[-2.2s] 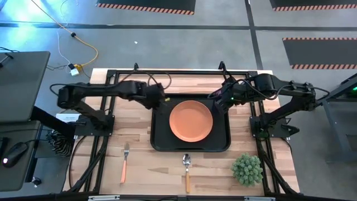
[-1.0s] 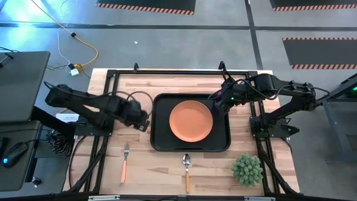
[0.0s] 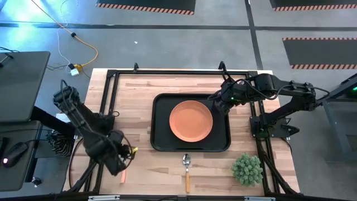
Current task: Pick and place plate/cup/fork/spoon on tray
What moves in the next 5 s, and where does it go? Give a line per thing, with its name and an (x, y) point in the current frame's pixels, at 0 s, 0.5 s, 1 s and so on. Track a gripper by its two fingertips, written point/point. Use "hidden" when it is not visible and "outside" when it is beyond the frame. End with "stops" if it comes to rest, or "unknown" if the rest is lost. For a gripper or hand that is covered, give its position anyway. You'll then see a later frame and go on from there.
fork with pink handle: (125, 163) (125, 163) (125, 163) (125, 163) (125, 163) (127, 162) hidden hidden (157, 125) (160, 118) (161, 120)
robot's left gripper: (120, 149)/(126, 150) (121, 159)/(127, 161) (121, 160)/(126, 162) (121, 163)/(126, 164) (123, 164)/(126, 165) (126, 166)/(127, 166) (140, 154)/(141, 154) (151, 138)/(152, 138) (156, 125)/(157, 125) (160, 119)/(161, 119) (160, 120)/(162, 121)

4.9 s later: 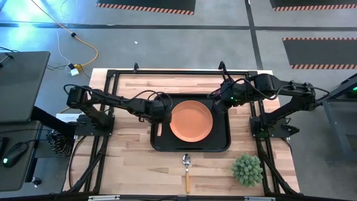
robot's left gripper: (160, 120)/(161, 120) (161, 123)/(162, 123) (160, 123)/(161, 123) (159, 123)/(162, 123) (159, 124)/(162, 124) (156, 121)/(159, 121) (160, 118)/(163, 118) (159, 120)/(161, 120) (152, 122)/(152, 124) (140, 126)/(141, 128) (136, 127)/(137, 129)
robot's right gripper: (218, 103)/(222, 101) (219, 104)/(222, 101) (219, 104)/(222, 101) (219, 104)/(222, 101) (219, 104)/(222, 101) (219, 104)/(222, 101) (219, 105)/(222, 103) (217, 117)/(220, 115) (195, 127)/(198, 126) (180, 144)/(183, 143) (180, 164)/(184, 164)

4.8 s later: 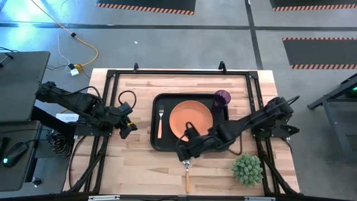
spoon with wooden handle: (187, 173) (187, 173) (187, 173) (187, 173) (187, 173) (188, 173) (188, 173) (187, 173) (180, 171) (167, 152) (161, 133)
robot's right gripper: (179, 157)/(182, 156) (184, 170)/(188, 169) (186, 174)/(190, 174) (186, 175)/(189, 174) (185, 174)/(189, 173) (186, 172)/(189, 172) (188, 172)/(188, 172) (186, 173)/(187, 173) (178, 172)/(179, 171) (165, 152)/(166, 152) (160, 133)/(161, 133)

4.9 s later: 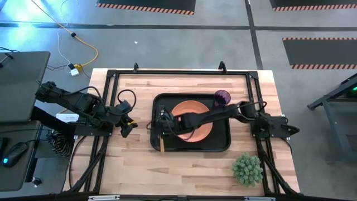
spoon with wooden handle: (161, 133) (163, 128) (164, 124) stops
robot's right gripper: (160, 135)/(161, 135) (163, 127)/(164, 127) (163, 121)/(164, 121) (163, 121)/(164, 121) (164, 125)/(165, 125) (165, 125)/(165, 125) (165, 125)/(165, 125) (164, 124)/(166, 124) (164, 124)/(166, 124) (163, 124)/(166, 124) (161, 120)/(163, 121)

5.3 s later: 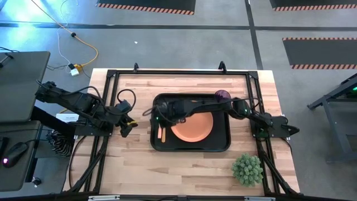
robot's left gripper: (136, 123)/(137, 125) (135, 122)/(136, 124) (135, 122)/(136, 124) (135, 122)/(136, 124) (136, 119)/(137, 122) (139, 120)/(142, 124) (145, 129)/(149, 133) (154, 136)/(159, 139) (161, 140)/(164, 142) (165, 145)/(165, 145) (163, 145)/(163, 145)
robot's right gripper: (162, 125)/(164, 124) (162, 141)/(165, 140) (158, 146)/(160, 145) (159, 147)/(161, 146) (164, 134)/(166, 133) (173, 117)/(176, 116) (187, 106)/(190, 105) (196, 99)/(198, 97) (198, 99)/(200, 97) stops

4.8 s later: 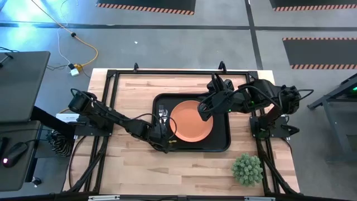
robot's left gripper: (164, 145)/(164, 145) (162, 144)/(162, 144) (162, 144)/(162, 144) (163, 143)/(163, 143) (163, 140)/(163, 140) (163, 139)/(163, 139) (163, 139)/(163, 139) (160, 136)/(160, 136) (155, 130)/(155, 130) (155, 128)/(155, 128) (157, 119)/(157, 119)

